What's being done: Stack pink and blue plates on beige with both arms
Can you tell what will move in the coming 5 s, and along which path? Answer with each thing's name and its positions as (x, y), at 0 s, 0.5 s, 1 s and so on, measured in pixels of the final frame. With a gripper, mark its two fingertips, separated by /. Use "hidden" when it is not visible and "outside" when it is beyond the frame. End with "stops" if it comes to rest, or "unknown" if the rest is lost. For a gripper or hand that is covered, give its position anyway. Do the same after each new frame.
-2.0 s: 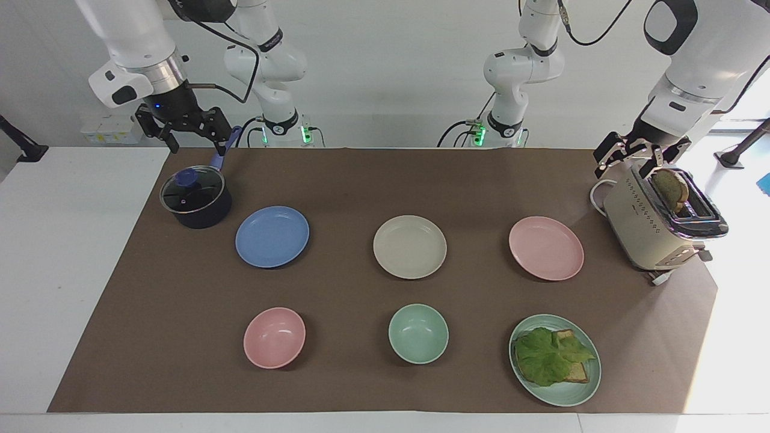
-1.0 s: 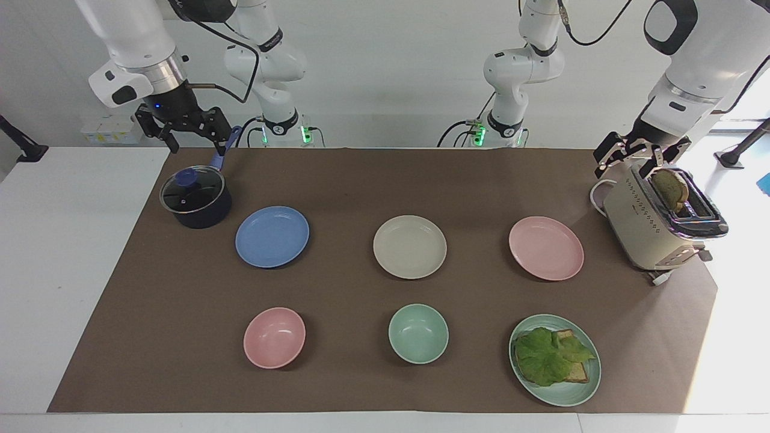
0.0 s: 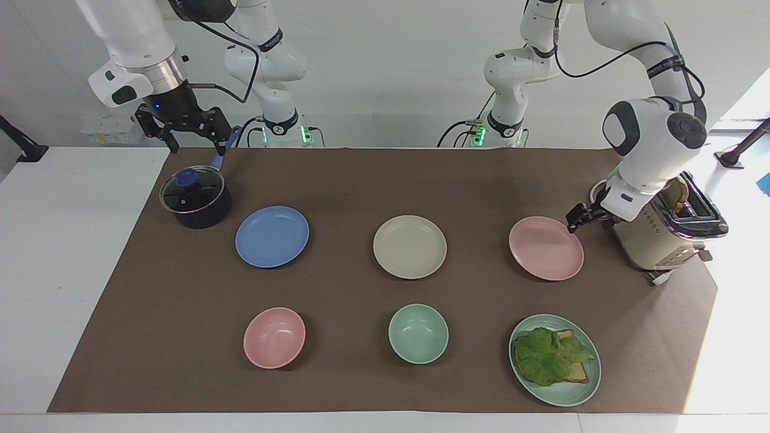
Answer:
pink plate: (546, 248) (546, 248) (544, 247) (534, 241) (493, 228) (427, 234) (411, 243) stops
robot's left gripper: (573, 230)/(605, 227) (563, 242)/(590, 235) (565, 240)/(581, 234) (568, 227)/(570, 226) (518, 202)/(519, 202) (452, 220)/(454, 220) (441, 231)/(453, 230) (456, 238)/(486, 234) (533, 221)/(569, 216) (579, 194)/(621, 192) (581, 181)/(625, 179)
robot's right gripper: (177, 150)/(221, 152) (177, 150)/(221, 152) (176, 149)/(220, 152) (176, 150)/(219, 152) (176, 150)/(219, 152) (175, 150)/(219, 152) (173, 149)/(217, 152) (173, 149)/(217, 152) (170, 156)/(214, 158) (178, 185)/(220, 187) (202, 234)/(237, 237)

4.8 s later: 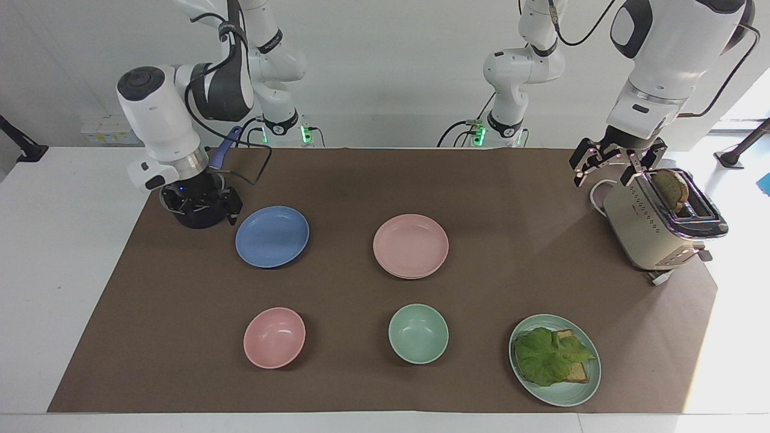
blue plate: (272, 236) (272, 236) (272, 236) (272, 236) (273, 243) (286, 241) (323, 228) (369, 221) (397, 229) (406, 230) (410, 235)
robot's right gripper: (194, 220)/(232, 223) (210, 245)/(245, 247) (222, 247)/(254, 249) (224, 244)/(245, 245) (236, 244)/(239, 244) (251, 242)/(253, 242) (270, 226)/(271, 226) (335, 216)/(337, 216) (362, 231)/(363, 231) (369, 229)/(370, 229) (373, 234)/(374, 234)

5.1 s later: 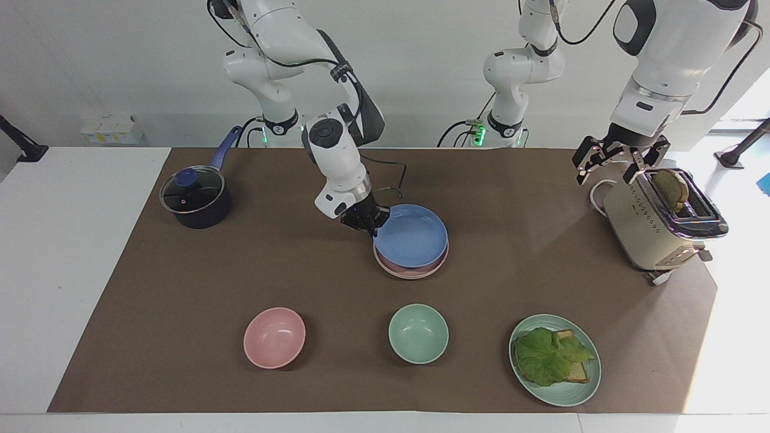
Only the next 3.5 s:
robot's right gripper: (373, 235)/(375, 235) (368, 237)/(385, 235) (317, 240)/(351, 238) (229, 209)/(266, 211) (193, 179)/(234, 184) (189, 171)/(231, 176) (190, 156)/(233, 162) (186, 153)/(228, 158)

